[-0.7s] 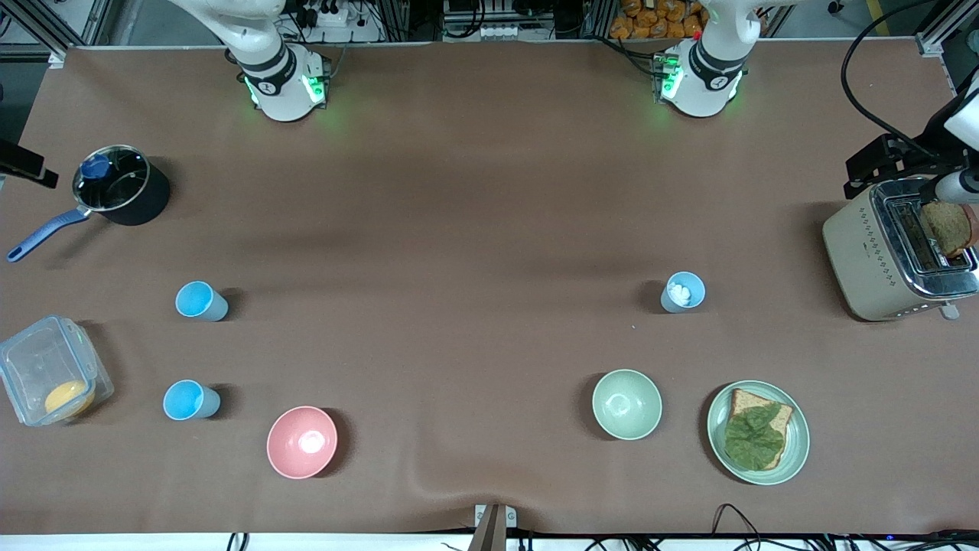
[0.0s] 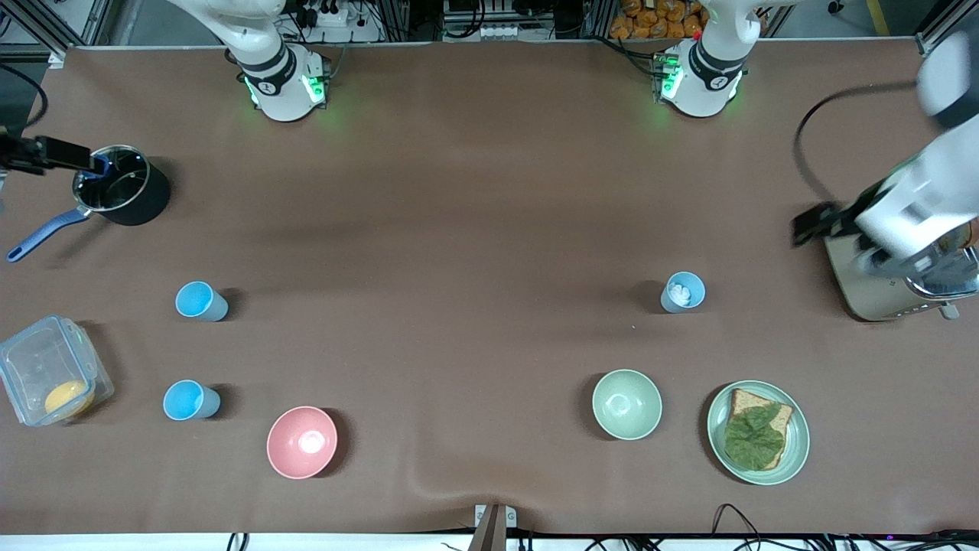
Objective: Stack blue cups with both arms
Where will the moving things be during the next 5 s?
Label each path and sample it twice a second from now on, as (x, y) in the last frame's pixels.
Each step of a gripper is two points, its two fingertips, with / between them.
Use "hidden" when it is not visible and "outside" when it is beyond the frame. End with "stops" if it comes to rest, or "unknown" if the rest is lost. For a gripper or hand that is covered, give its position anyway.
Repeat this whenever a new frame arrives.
empty blue cup: (202, 302) (202, 302) (202, 302) (202, 302) (202, 302) (202, 302) (202, 302) (202, 280) (226, 256) (321, 243) (405, 257)
blue cup with white contents: (682, 292) (682, 292) (682, 292) (682, 292) (680, 287) (632, 289) (540, 274) (503, 259) (483, 248) stops
robot's left gripper: (799, 241)/(858, 244) (711, 284)/(758, 288) (681, 292)/(723, 297) (680, 285)/(718, 289) (691, 287)/(699, 287) (660, 296)/(662, 296) (550, 270)/(552, 270) (493, 244)/(496, 244) (479, 245)/(508, 236) (527, 242)/(571, 224) (668, 252)/(715, 229)
robot's right gripper: (46, 169)/(101, 168) (67, 199)/(118, 201) (101, 260)/(141, 265) (93, 273)/(135, 277) (141, 291)/(179, 294) (166, 296)/(202, 299) (189, 295)/(207, 297) (186, 290)/(187, 290) (213, 255)/(215, 255) (310, 248)/(312, 248) (395, 260)/(397, 260)

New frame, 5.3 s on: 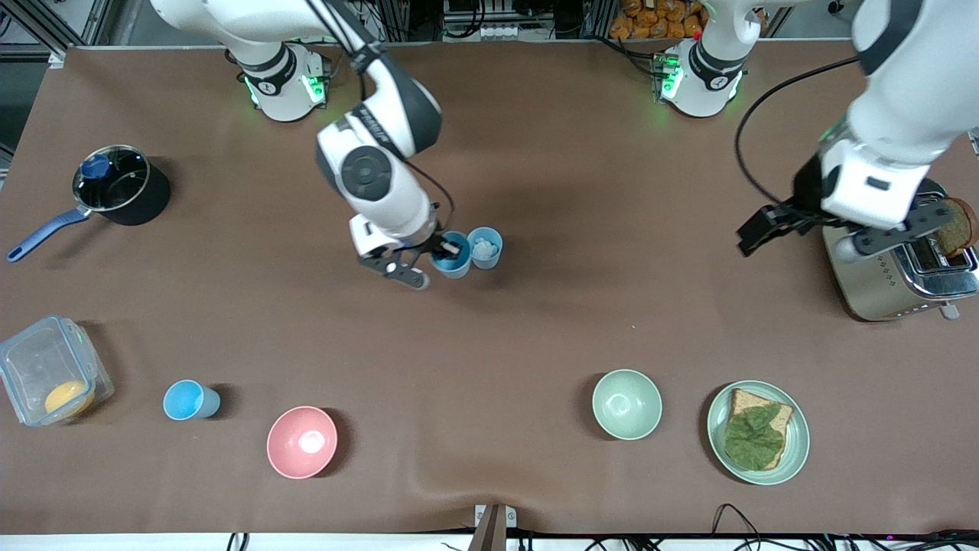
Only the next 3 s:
empty blue cup: (451, 256) (478, 245) (485, 241) stops
robot's left gripper: (743, 252)/(793, 232) (784, 237)/(841, 222) (799, 230)/(858, 218) stops
robot's right gripper: (438, 254)/(440, 255) (461, 242)/(462, 243) (470, 232)/(474, 235) (420, 243)/(454, 258) (268, 260)/(314, 264) (130, 250)/(178, 253) (82, 229)/(139, 233)

